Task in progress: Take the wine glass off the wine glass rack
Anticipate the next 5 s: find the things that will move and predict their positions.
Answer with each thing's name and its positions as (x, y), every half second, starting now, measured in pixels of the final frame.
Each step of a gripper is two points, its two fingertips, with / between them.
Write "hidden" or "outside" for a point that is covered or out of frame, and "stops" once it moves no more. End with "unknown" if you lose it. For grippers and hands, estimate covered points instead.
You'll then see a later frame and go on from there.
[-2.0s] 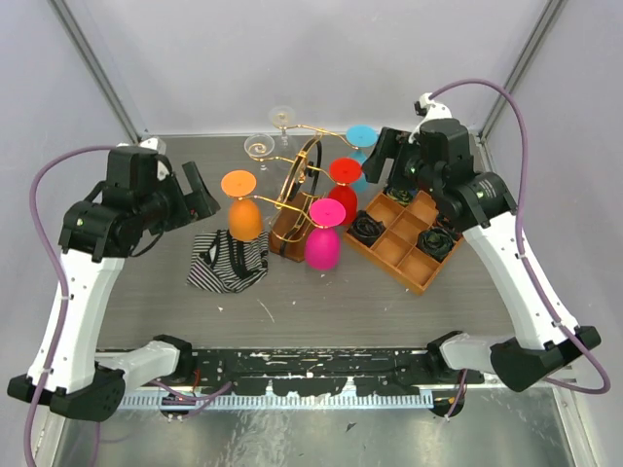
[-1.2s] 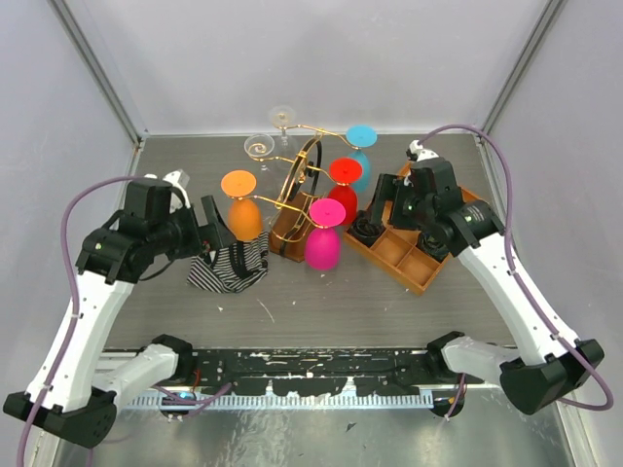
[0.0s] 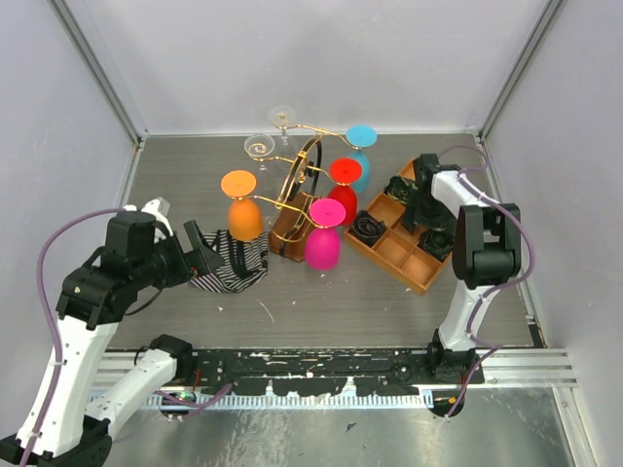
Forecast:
wooden compartment tray: (416, 223) (419, 215) (419, 184) (415, 175) (414, 174) (414, 174) (414, 174) (423, 177) (433, 177) (438, 168) (439, 167)
robot's right gripper: (415, 234)/(447, 241) (416, 216)/(440, 236) (413, 174)/(426, 199) (414, 168)/(423, 194) (415, 172)/(440, 189) (415, 160)/(445, 166) (402, 182)/(431, 184) (416, 183)/(441, 199) (425, 181)/(443, 203) (433, 164)/(450, 186) (456, 82)/(481, 108)

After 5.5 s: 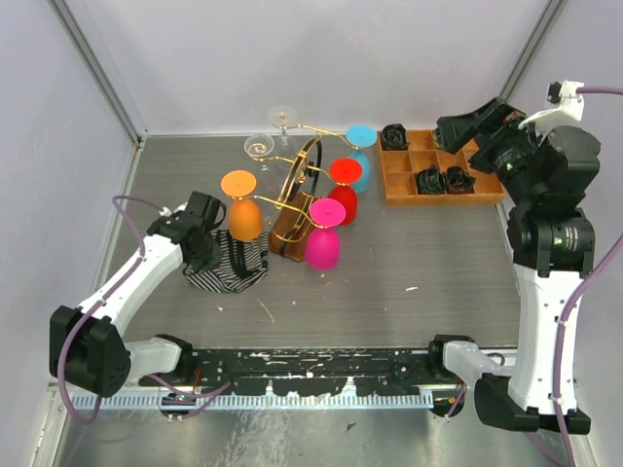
black and white striped cloth: (229, 260) (226, 258) (217, 250) (183, 229) (155, 232) (137, 241) stops
red wine glass: (343, 193) (343, 193) (343, 193) (343, 193) (343, 193) (343, 193) (343, 193) (343, 193) (344, 192) (351, 187) (356, 184)
robot's left gripper: (215, 264)/(215, 264) (226, 267)/(226, 267) (212, 264)/(212, 264) (179, 235)/(179, 235) (142, 249)/(142, 249) (132, 261)/(135, 250) (154, 235)/(164, 206) (185, 241)/(202, 216) (195, 259)/(212, 235) (200, 260)/(216, 235) (202, 263)/(218, 239)
robot's right gripper: (442, 118)/(475, 133) (433, 129)/(467, 143) (434, 132)/(469, 145) (425, 138)/(459, 149) (420, 145)/(453, 156) (412, 148)/(443, 157) (388, 157)/(405, 167) (354, 168)/(365, 174) (351, 170)/(358, 174) (352, 167)/(355, 169) (357, 164)/(357, 164)

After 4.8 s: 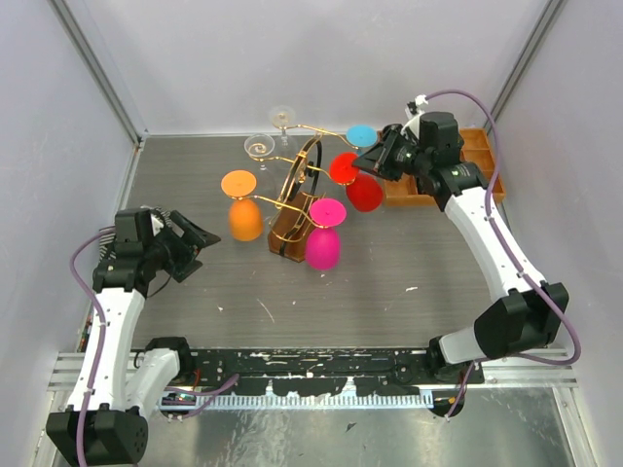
red wine glass: (356, 183) (357, 191) (346, 185) (377, 167) (444, 204) (499, 238) (514, 243) (509, 236) (506, 229) (500, 223) (493, 221)
robot's left gripper: (201, 262)/(218, 238) (202, 263)/(219, 239) (203, 263)/(220, 239) (202, 267)/(220, 244) (204, 267)/(221, 244) (209, 269)/(225, 245) stops
robot's right gripper: (356, 163)/(356, 163) (356, 173)/(357, 173) (343, 165)/(344, 166) (372, 141)/(372, 141) (427, 167)/(428, 167) (477, 231)/(478, 231) (479, 234)/(480, 234) (477, 230)/(478, 230) (476, 230)/(477, 230) (468, 234)/(475, 232) (454, 231)/(465, 229)

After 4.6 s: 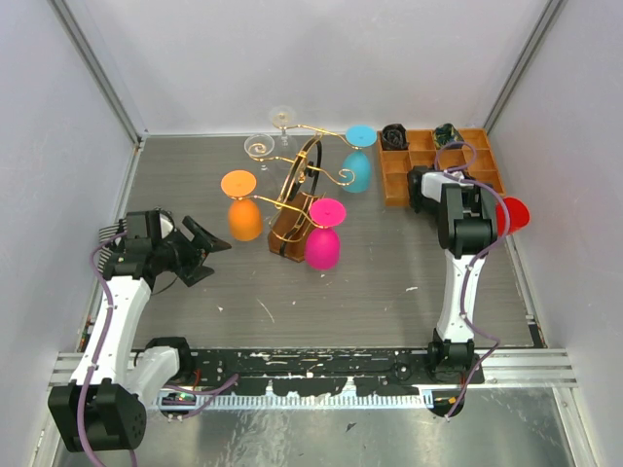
blue wine glass: (358, 159) (358, 159) (358, 159) (358, 159) (358, 158) (358, 156) (368, 154) (366, 160) (374, 144) (422, 148) (465, 193)
robot's right gripper: (466, 233)/(476, 231) (441, 226)/(452, 226) (408, 179)/(429, 188) (385, 126)/(400, 140) (375, 131)/(388, 145) (369, 137)/(370, 138) (373, 137)/(373, 137) (362, 143)/(363, 143) (370, 124)/(370, 124) (414, 131)/(414, 131) (443, 177)/(443, 177)

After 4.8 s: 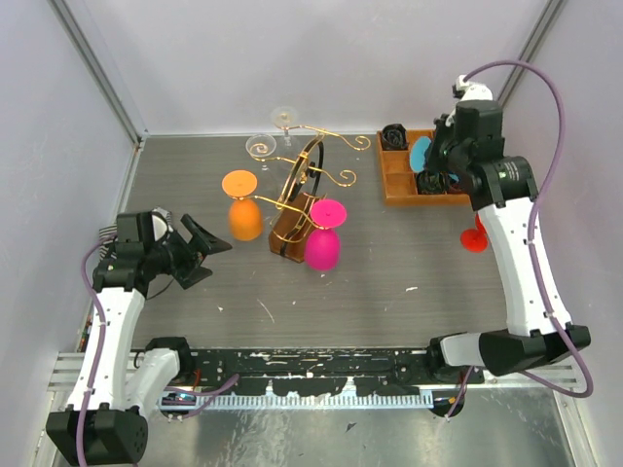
blue wine glass: (447, 164) (506, 259) (503, 268) (501, 260) (492, 254) (480, 252) (471, 251) stops
robot's right gripper: (431, 153)/(431, 153) (465, 245)/(466, 245) (465, 259)/(466, 259) (467, 256)/(467, 256) (457, 256)/(458, 256) (452, 260)/(455, 258) (445, 263)/(451, 261) (426, 260)/(440, 256) (394, 239)/(422, 237) (402, 207)/(432, 216) (364, 192)/(382, 197)

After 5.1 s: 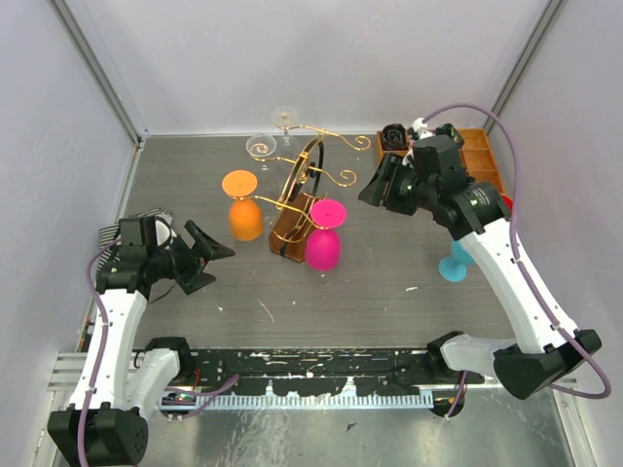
pink wine glass: (324, 235) (324, 234) (324, 235) (324, 235) (332, 226) (337, 230) (331, 229) (353, 221) (401, 221) (446, 202) (454, 180)
robot's right gripper: (361, 195)/(380, 201) (345, 215)/(362, 221) (344, 208)/(360, 214) (336, 211)/(348, 216) (333, 205)/(334, 206) (342, 211)/(342, 211) (333, 215)/(333, 215) (348, 184)/(349, 185) (395, 214)/(395, 214) (425, 213)/(426, 213) (424, 199)/(424, 199)

